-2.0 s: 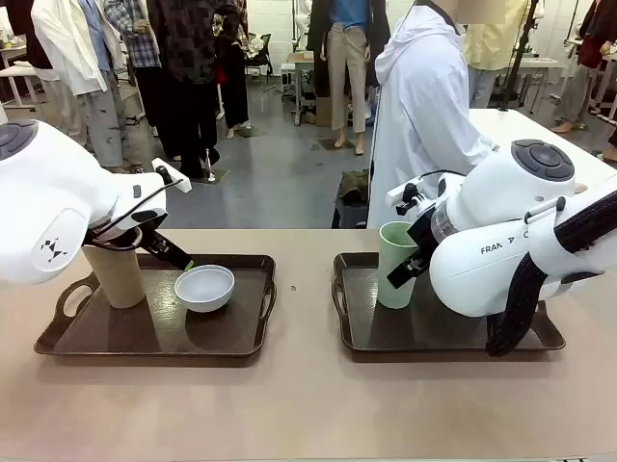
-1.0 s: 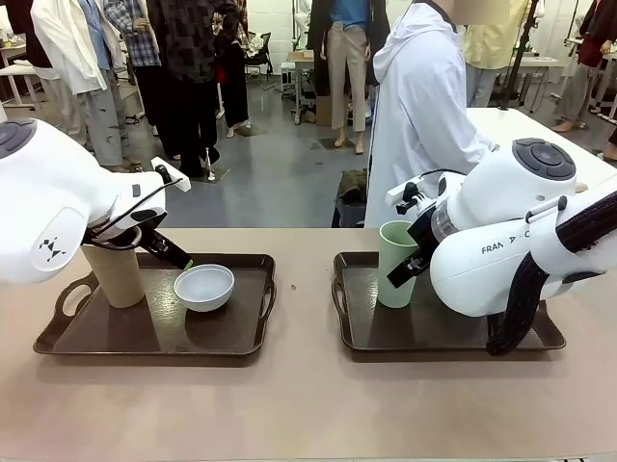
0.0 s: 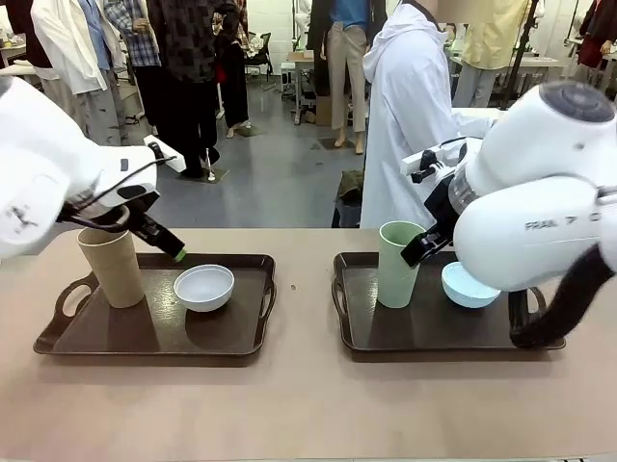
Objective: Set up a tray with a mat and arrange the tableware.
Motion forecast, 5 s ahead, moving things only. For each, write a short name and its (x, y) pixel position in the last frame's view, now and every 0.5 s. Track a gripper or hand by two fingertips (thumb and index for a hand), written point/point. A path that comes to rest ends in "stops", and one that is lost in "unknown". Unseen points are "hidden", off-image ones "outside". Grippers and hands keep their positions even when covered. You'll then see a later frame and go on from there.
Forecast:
teal cloth mat: hidden hidden (512, 142) (503, 151) (474, 162) (434, 173) (408, 184) (407, 198) (415, 206) stops
hand on the left: outside outside (524, 143)/(521, 149) (504, 145)/(501, 152) (462, 154)/(463, 162) (410, 164)/(411, 171) (376, 172)/(376, 179) (371, 183)/(367, 191) (377, 189)/(373, 198) (380, 191)/(376, 200) (375, 195)/(372, 205)
hand on the right: outside outside (500, 128)/(505, 130) (497, 137)/(503, 140) (480, 148)/(485, 150) (447, 158)/(455, 158) (430, 169)/(439, 171) (436, 186)/(444, 191) (447, 196)/(456, 201) (452, 196)/(462, 201) (449, 192)/(460, 197)
robot's left gripper: (179, 255)/(146, 234) (112, 268)/(73, 247) (89, 230)/(48, 225) (25, 198)/(8, 222) outside (12, 220)/outside stops
robot's right gripper: (446, 243)/(409, 264) (507, 250)/(461, 276) (567, 232)/(525, 237) outside outside outside outside stops

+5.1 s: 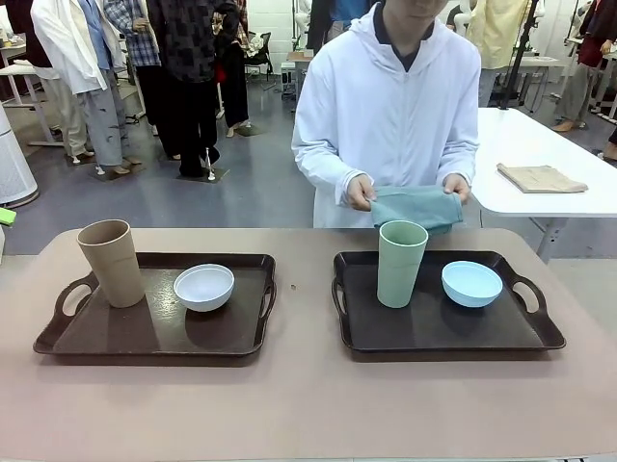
teal cloth mat: (415, 209) (414, 199) (416, 198) (418, 198) (416, 197) (414, 196) (411, 195) (408, 195) (404, 192) (421, 174) (410, 168)
hand on the left: (373, 196)/(370, 206) (376, 207)/(371, 215) (394, 186)/(391, 199) (415, 157)/(415, 176) (416, 157)/(415, 173) (417, 157)/(415, 169) (409, 157)/(409, 168) (394, 157)/(399, 169) (366, 153)/(371, 166) (347, 145)/(356, 156) (362, 112)/(369, 121)
hand on the right: (447, 191)/(459, 195) (435, 166)/(451, 174) (427, 159)/(441, 167) (420, 157)/(431, 165) (424, 158)/(434, 166) (428, 159)/(437, 167) (432, 159)/(441, 166) (436, 157)/(445, 164) (473, 158)/(479, 164) (507, 138)/(501, 149) (485, 156)/(481, 168)
robot's left gripper: (13, 221)/outside (13, 221)/outside (34, 198)/(17, 225) (154, 180)/(139, 176) (224, 209)/(213, 195) (231, 207)/(221, 195) (230, 208)/(224, 193) (269, 239)/(271, 212) (314, 272)/(319, 244) (347, 275)/(352, 247) (362, 264)/(361, 237)
robot's right gripper: outside outside outside outside/(606, 211) (609, 193)/(558, 167) (615, 185)/(563, 158) (608, 189)/(556, 162) (555, 226)/(506, 209) (548, 252)/(500, 240) (541, 268)/(497, 261) (539, 271)/(496, 264)

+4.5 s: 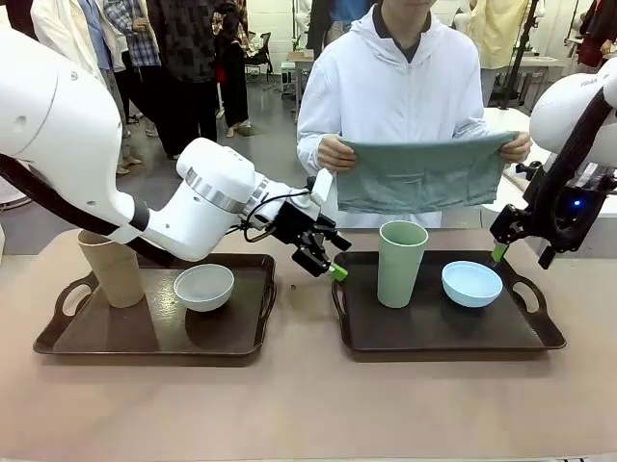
green cup: (400, 264) (400, 264) (400, 264) (400, 264) (400, 264) (406, 260) (407, 261) (415, 262) (418, 260) (419, 254) (420, 247)
light blue bowl: (471, 284) (471, 284) (471, 284) (471, 284) (471, 284) (471, 284) (471, 284) (471, 284) (471, 284) (474, 276) (477, 267)
teal cloth mat: (421, 174) (410, 168) (398, 163) (392, 165) (397, 174) (409, 176) (421, 166) (420, 164) (389, 169) (389, 170) (399, 170)
hand on the left: (347, 145)/(356, 156) (362, 112)/(369, 121) (376, 79)/(383, 86) (394, 75)/(400, 80) (412, 84)/(418, 88) (412, 94)/(419, 98) (395, 118)/(401, 123) (376, 117)/(381, 120) (384, 102)/(389, 108) (385, 102)/(390, 109) (383, 107)/(389, 112)
hand on the right: (507, 138)/(501, 149) (485, 156)/(481, 168) (464, 174)/(460, 188) (431, 187)/(425, 201) (414, 143)/(408, 154) (416, 104)/(410, 109) (440, 98)/(432, 107) (454, 110)/(446, 118) (435, 121)/(427, 126) stops
robot's left gripper: (347, 275)/(352, 247) (362, 264)/(361, 237) (364, 262)/(362, 236) (372, 266)/(369, 239) (385, 280)/(382, 253) (400, 280)/(397, 253) (407, 288)/(404, 263) (419, 294)/(417, 269) (428, 284)/(427, 280) (425, 285)/(424, 275) (423, 289)/(421, 268)
robot's right gripper: (541, 268)/(497, 261) (539, 271)/(496, 264) (537, 274)/(494, 267) (518, 281)/(476, 276) (517, 288)/(476, 282) (512, 292)/(472, 286) (503, 289)/(464, 281) (502, 289)/(464, 282) (496, 292)/(469, 287) (496, 283)/(489, 282) (495, 283)/(494, 283)

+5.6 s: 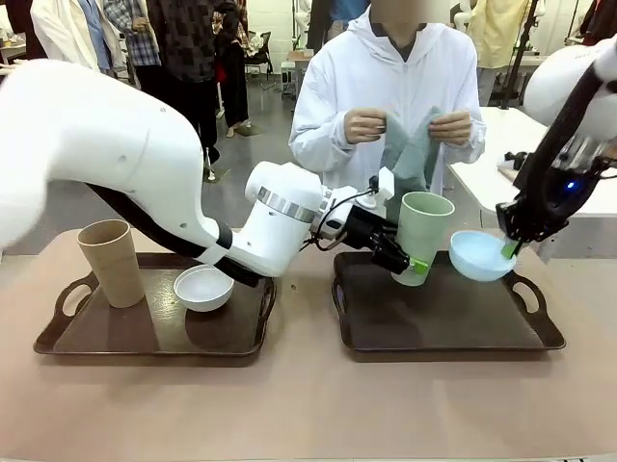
green cup: (421, 238) (428, 192) (430, 167) stops
light blue bowl: (482, 255) (508, 221) (517, 214) stops
teal cloth mat: (411, 170) (414, 165) (407, 147) (408, 147) (414, 167) (426, 221) (438, 278) (444, 307) (444, 316) (443, 312) (443, 311)
hand on the left: (380, 113)/(387, 116) (336, 92)/(342, 96) (320, 64)/(327, 68) (321, 57)/(328, 62) (324, 84)/(330, 91) (335, 176)/(339, 184) (351, 273)/(352, 284) (347, 293)/(343, 312) (335, 266)/(331, 285) (333, 244)/(328, 258) (326, 224)/(321, 233)
hand on the right: (438, 116)/(430, 122) (492, 97)/(484, 104) (504, 73)/(494, 84) (509, 68)/(500, 80) (527, 95)/(519, 107) (553, 187)/(553, 195) (571, 282)/(583, 286) (560, 298)/(583, 315) (510, 264)/(531, 280) (485, 239)/(496, 245) (466, 214)/(469, 220)
robot's left gripper: (427, 269)/(424, 247) (435, 227)/(430, 202) (436, 207)/(427, 184) stops
robot's right gripper: (510, 255)/(509, 254) (541, 222)/(539, 221) (550, 215)/(548, 215) stops

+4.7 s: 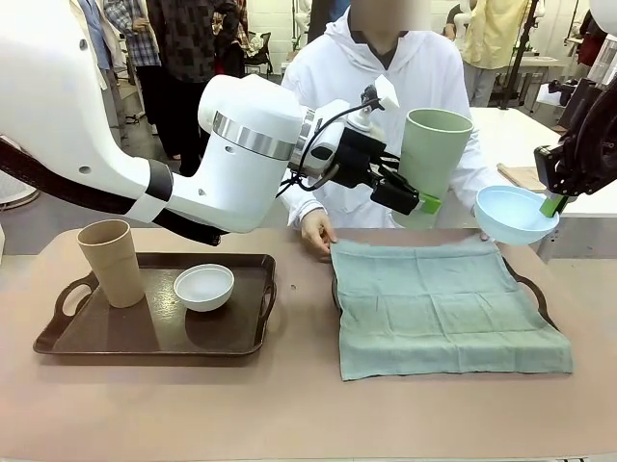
green cup: (431, 167) (431, 167) (418, 203) (409, 230) (406, 242) (405, 244) (407, 257) (409, 269) stops
light blue bowl: (517, 215) (517, 215) (501, 241) (486, 262) (477, 274) (474, 278) (473, 284) (472, 290) stops
hand on the left: (335, 241)/(329, 253) (320, 213)/(316, 219) outside outside outside outside outside (431, 212)/(432, 221) (483, 176)/(481, 183) outside outside
hand on the right: (483, 236)/(493, 240) (455, 199)/(454, 207) (441, 215)/(442, 221) (435, 224)/(439, 230) (435, 226)/(440, 232) outside outside (444, 167)/(450, 171) (469, 151)/(474, 152) (495, 155)/(500, 158) (517, 156)/(522, 160)
robot's left gripper: (439, 207)/(430, 183) (439, 207)/(430, 183) (425, 234)/(418, 210) (417, 271)/(414, 246) (412, 277)/(410, 253) (413, 278)/(412, 254) (411, 291)/(409, 268) (414, 302)/(414, 278) (413, 303)/(413, 276) (405, 300)/(402, 275) (367, 307)/(363, 283)
robot's right gripper: (550, 216)/(548, 215) (550, 216)/(548, 215) (535, 239)/(533, 239) (513, 266)/(512, 266) (501, 284)/(499, 284) (501, 283)/(500, 282) (501, 287)/(500, 287) (500, 294)/(498, 294) (512, 294)/(486, 289) (532, 281)/(492, 272) (552, 273)/(509, 263)

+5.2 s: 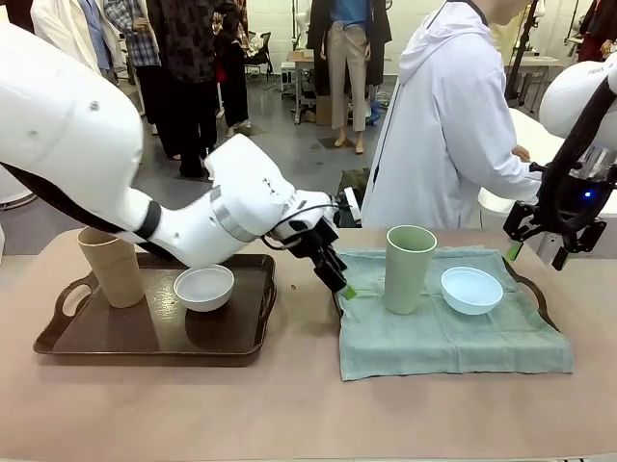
beige cloth mat: hidden hidden (517, 156) (475, 168) (432, 174) (353, 169) (283, 160) (233, 158) (204, 170) (183, 179) (170, 185)
hand on the left: outside outside (524, 149)/(523, 158) (475, 160)/(476, 170) (414, 164)/(411, 173) (328, 154)/(322, 163) (266, 142)/(259, 147) (223, 140)/(215, 141) (193, 150)/(185, 149) (162, 159)/(154, 160) (138, 166)/(128, 169)
hand on the right: (525, 156)/(530, 161) (514, 145)/(521, 148) (500, 139)/(507, 140) (473, 149)/(478, 153) (442, 159)/(452, 161) (370, 158)/(381, 166) (303, 150)/(310, 161) (248, 153)/(251, 165) (222, 166)/(224, 177) (208, 174)/(214, 185) (202, 177)/(211, 187)
robot's left gripper: (351, 294)/(342, 270) (298, 249)/(274, 224) (294, 246)/(258, 230) (297, 246)/(261, 228) (297, 246)/(261, 228) (297, 246)/(261, 228) (265, 245)/(229, 236) (163, 197)/(124, 206) (96, 193)/(72, 221) (36, 195)/(28, 236) outside
robot's right gripper: (556, 268)/(513, 258) (564, 260)/(519, 251) (583, 253)/(536, 247) (584, 254)/(536, 247) (584, 254)/(536, 247) (584, 254)/(536, 247) (603, 264)/(554, 254) outside/(574, 259) (613, 271)/(576, 242) outside/(615, 228) outside

